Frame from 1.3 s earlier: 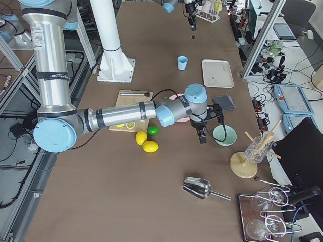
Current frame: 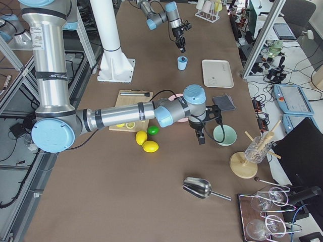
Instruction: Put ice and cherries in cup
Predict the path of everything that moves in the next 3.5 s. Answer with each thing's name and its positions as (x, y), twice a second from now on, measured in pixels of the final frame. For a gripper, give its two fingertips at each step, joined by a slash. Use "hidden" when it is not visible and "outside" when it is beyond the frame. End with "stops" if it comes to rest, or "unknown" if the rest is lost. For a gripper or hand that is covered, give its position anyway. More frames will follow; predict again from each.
robot's left gripper: (183, 52)/(182, 53) (185, 49)/(182, 53) (192, 37)/(188, 41) (197, 18)/(194, 20) (197, 4)/(195, 8) outside/(196, 0) outside outside

